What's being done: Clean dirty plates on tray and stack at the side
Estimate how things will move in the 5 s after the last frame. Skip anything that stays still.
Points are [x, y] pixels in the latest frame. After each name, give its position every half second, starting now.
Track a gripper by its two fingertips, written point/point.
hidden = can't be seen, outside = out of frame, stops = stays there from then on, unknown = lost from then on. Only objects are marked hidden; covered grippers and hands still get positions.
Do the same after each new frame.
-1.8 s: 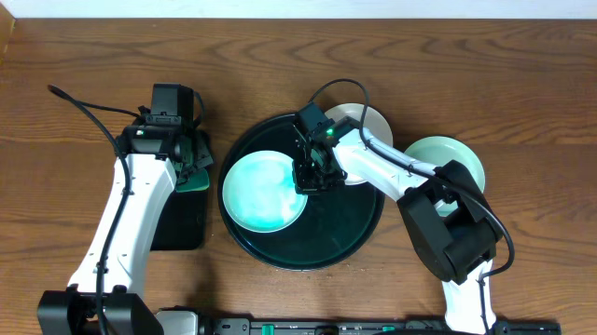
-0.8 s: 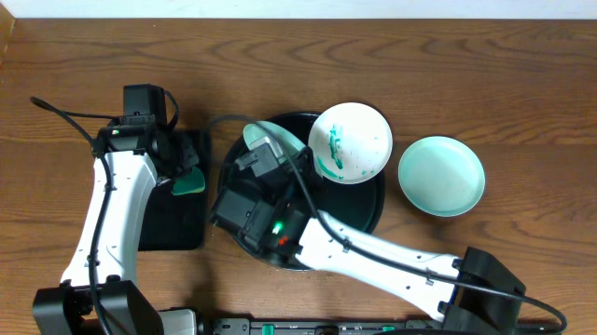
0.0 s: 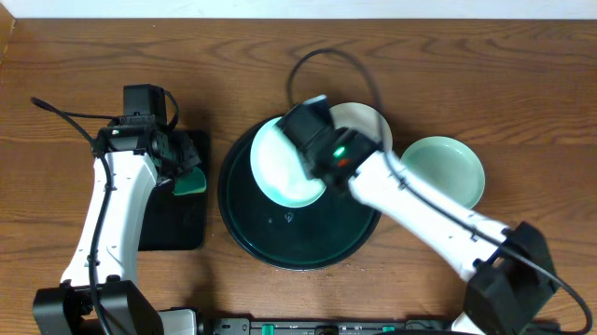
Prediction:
mint green plate: [288, 163] [396, 142] [441, 157] [442, 174] stops
white plate: [350, 143] [350, 143] [350, 143] [350, 143] [349, 144] [348, 145] [338, 152] [312, 167] [286, 183] stops
green sponge: [188, 179] [188, 179] [188, 179] [188, 179] [188, 179] [188, 179] [188, 179] [188, 179] [188, 179] [219, 174] [249, 182]
robot's left gripper: [180, 164]/[182, 163] [180, 164]/[182, 163] [180, 164]/[182, 163] [180, 164]/[182, 163] [180, 164]/[182, 163] [180, 164]/[182, 163] [180, 164]/[182, 163] [180, 164]/[182, 163] [180, 164]/[182, 163] [211, 159]/[214, 159] [260, 173]/[262, 173]
robot's right gripper: [327, 147]/[327, 147] [437, 134]/[437, 134] [489, 177]/[489, 177] [471, 170]/[488, 179] [391, 119]/[413, 121] [387, 141]/[392, 141] [355, 142]/[355, 142] [321, 169]/[321, 169] [315, 174]/[332, 173] [325, 178]/[325, 178] [325, 177]/[325, 177]

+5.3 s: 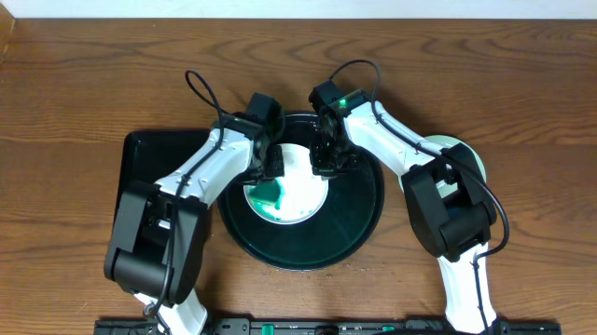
green sponge: [266, 188] [265, 188] [265, 187] [266, 183] [268, 173] [275, 192] [278, 178] [278, 185] [279, 179] [250, 177] [214, 176]
robot's left gripper: [267, 177]/[270, 177] [294, 185]/[296, 185] [253, 179]/[255, 179] [280, 177]/[282, 177] [258, 165]/[260, 165] [277, 187]/[279, 187] [277, 165]/[279, 165] [258, 182]/[260, 182] [286, 173]/[288, 173] [242, 173]/[244, 173] [202, 148]/[205, 148]

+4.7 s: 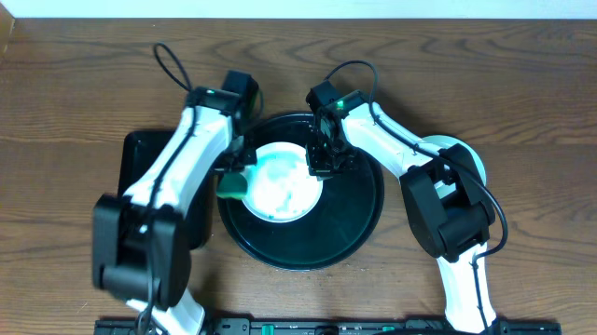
white plate: [281, 182] [296, 172] [307, 155] [307, 140] [307, 139] [290, 161] [363, 134] [412, 159] [442, 174] stops
green sponge: [233, 181] [201, 173] [174, 166] [174, 166] [174, 166] [174, 166] [174, 166] [174, 166] [174, 170] [172, 180] [171, 184]
robot's left gripper: [229, 168]/[231, 168] [183, 149]/[185, 148] [166, 150]/[168, 149] [166, 150]/[168, 149] [166, 150]/[168, 149] [166, 149]/[168, 149] [166, 149]/[168, 149] [166, 149]/[168, 148] [167, 150]/[169, 149] [162, 176]/[164, 176] [156, 179]/[184, 174]
robot's right gripper: [321, 178]/[321, 178] [331, 161]/[331, 161] [340, 146]/[340, 146] [330, 133]/[330, 133] [332, 129]/[332, 129] [326, 140]/[326, 140] [406, 129]/[406, 129] [491, 172]/[491, 172] [467, 169]/[487, 177] [419, 130]/[448, 134] [412, 132]/[446, 136]

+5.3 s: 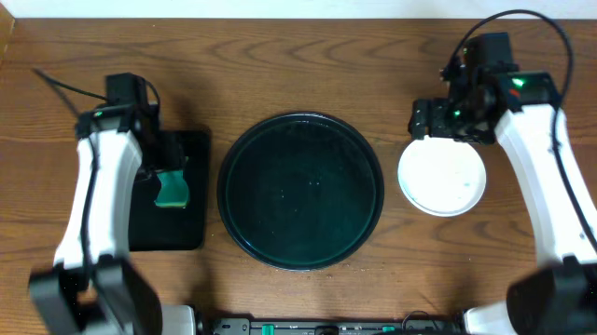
robot's left gripper: [142, 164]/[176, 159] [133, 156]/[169, 150] [133, 156]/[169, 150] [133, 156]/[169, 150] [133, 156]/[169, 150] [133, 156]/[169, 150] [133, 156]/[169, 150] [133, 156]/[169, 150] [127, 158]/[164, 152] [121, 153]/[161, 145] [138, 179]/[176, 173]
robot's right gripper: [412, 126]/[460, 130] [474, 135]/[540, 138] [521, 196]/outside [477, 152]/[546, 145] [446, 179]/[504, 169] [433, 192]/[486, 183] stops

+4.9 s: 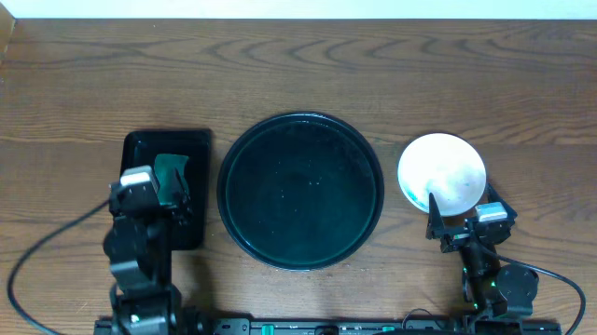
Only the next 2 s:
robot's left gripper: [137, 177]/[175, 170] [148, 192]/[185, 186] [154, 193]/[191, 189] stops

